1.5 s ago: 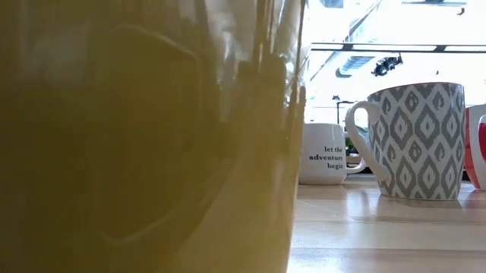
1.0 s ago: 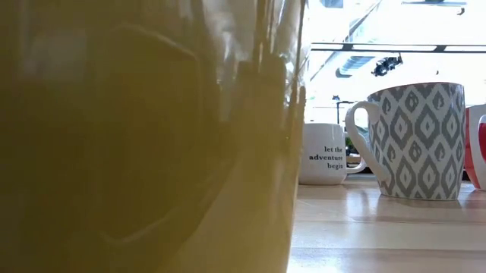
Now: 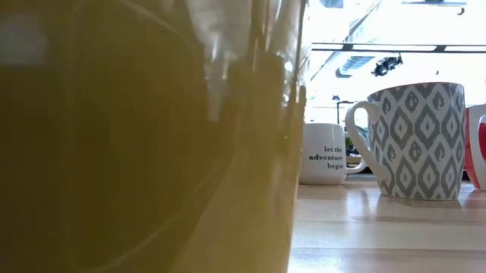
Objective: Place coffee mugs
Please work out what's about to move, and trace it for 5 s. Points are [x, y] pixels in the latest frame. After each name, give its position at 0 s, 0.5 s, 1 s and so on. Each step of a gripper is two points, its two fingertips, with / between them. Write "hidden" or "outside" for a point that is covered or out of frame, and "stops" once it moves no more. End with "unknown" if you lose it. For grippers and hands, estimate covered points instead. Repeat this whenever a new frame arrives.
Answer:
yellow mug: [135, 136] [135, 136] [135, 136] [140, 136] [166, 135] [178, 86] [186, 25] [224, 6] [257, 42] [284, 70] [303, 93]
robot's left gripper: [76, 54]/[52, 33] [75, 56]/[51, 36] [72, 65]/[48, 46] [72, 66]/[48, 47] stops
robot's right gripper: outside outside outside outside/[157, 25] [145, 63]/[148, 83] [140, 65]/[140, 66] outside outside [257, 39]/[257, 39] [289, 67]/[289, 67] [310, 88]/[310, 88]

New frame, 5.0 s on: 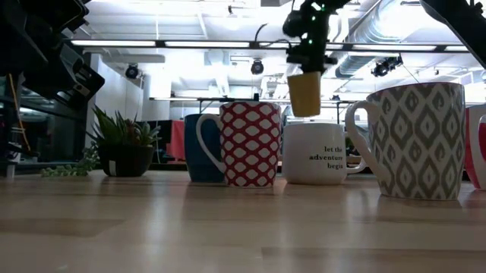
yellow mug: [305, 95] [308, 112] [310, 128] [305, 133] stops
robot's left gripper: [73, 67]/[48, 50] [73, 67]/[48, 50] [73, 67]/[48, 50] [73, 67]/[48, 50] [73, 67]/[48, 50] [73, 67]/[48, 50] [73, 67]/[48, 50] [86, 70]/[64, 55] [90, 71]/[69, 57] stops
robot's right gripper: [310, 90]/[310, 90] [316, 115]/[316, 115] [315, 125]/[315, 125] [311, 128]/[312, 128] [310, 128]/[311, 128] [308, 128]/[311, 128] [307, 116]/[310, 116] [292, 96]/[295, 97] [270, 77]/[271, 79] [226, 55]/[227, 59] [249, 79]/[248, 82]

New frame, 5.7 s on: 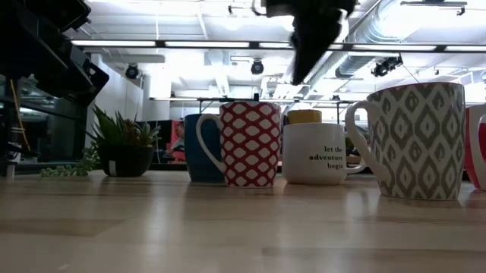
white mug with black lettering: [317, 154] [317, 154] [317, 154] [317, 154] [317, 154] [317, 152] [314, 135] [300, 112] [302, 116] [305, 124] [305, 127]
robot's right gripper: [298, 84]/[297, 86] [312, 109]/[311, 111] [308, 119]/[307, 120] [310, 126]/[311, 126] [313, 148]/[313, 148] [314, 158]/[314, 158] [310, 144]/[310, 144] [298, 114]/[298, 114] [305, 118]/[305, 118] [312, 130]/[312, 130] [315, 131]/[315, 131]

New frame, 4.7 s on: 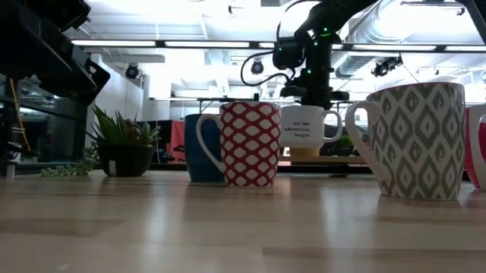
white mug with black lettering: [305, 127] [305, 127] [302, 126] [299, 127] [296, 131] [293, 134] stops
robot's left gripper: [93, 71]/[73, 58] [93, 71]/[72, 58] [93, 71]/[72, 58] [93, 72]/[72, 59] [91, 77]/[70, 65] [90, 78]/[70, 66] [90, 79]/[70, 66] [88, 84]/[68, 73] stops
robot's right gripper: [314, 131]/[314, 131] [315, 131]/[315, 131] [311, 131]/[311, 131] [308, 130]/[308, 130] [303, 137]/[303, 137] [297, 136]/[299, 136] [293, 136]/[297, 136] [297, 116]/[301, 116] [309, 105]/[313, 105] [315, 102]/[319, 103] [313, 100]/[316, 100]

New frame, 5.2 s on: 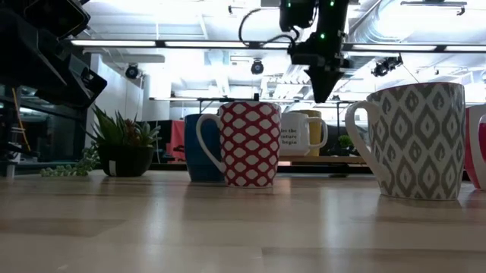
white mug with black lettering: [292, 134] [292, 134] [292, 134] [289, 134] [287, 134] [286, 134] [286, 134] [283, 134] stops
robot's right gripper: [319, 104]/[322, 103] [320, 113]/[324, 111] [317, 117]/[320, 116] [312, 124]/[315, 123] [310, 123]/[313, 122] [337, 122]/[341, 120] [304, 121]/[308, 122] [292, 120]/[295, 121] [289, 120]/[293, 121] [317, 123]/[321, 122] [302, 115]/[304, 115]

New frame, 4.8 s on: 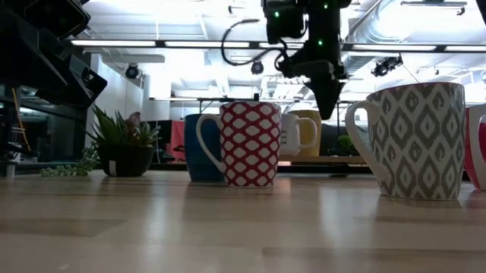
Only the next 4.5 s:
robot's right gripper: [324, 120]/[327, 119] [269, 103]/[271, 104] [236, 92]/[238, 94] [225, 90]/[226, 92] [217, 104]/[218, 105] [219, 108]/[220, 109] [214, 117]/[215, 117] [215, 122]/[216, 122] [217, 148]/[218, 147] [217, 147]/[217, 147]

